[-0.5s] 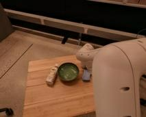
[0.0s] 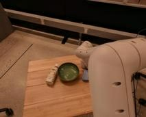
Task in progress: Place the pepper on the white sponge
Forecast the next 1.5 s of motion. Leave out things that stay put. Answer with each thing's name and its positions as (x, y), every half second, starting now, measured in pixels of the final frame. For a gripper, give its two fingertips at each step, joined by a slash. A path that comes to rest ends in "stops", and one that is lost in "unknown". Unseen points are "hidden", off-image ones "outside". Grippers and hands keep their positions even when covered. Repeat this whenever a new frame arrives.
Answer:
robot's right gripper: (96, 74)/(97, 73) (90, 77)/(93, 73) (87, 79)/(92, 70) (87, 79)/(92, 70)

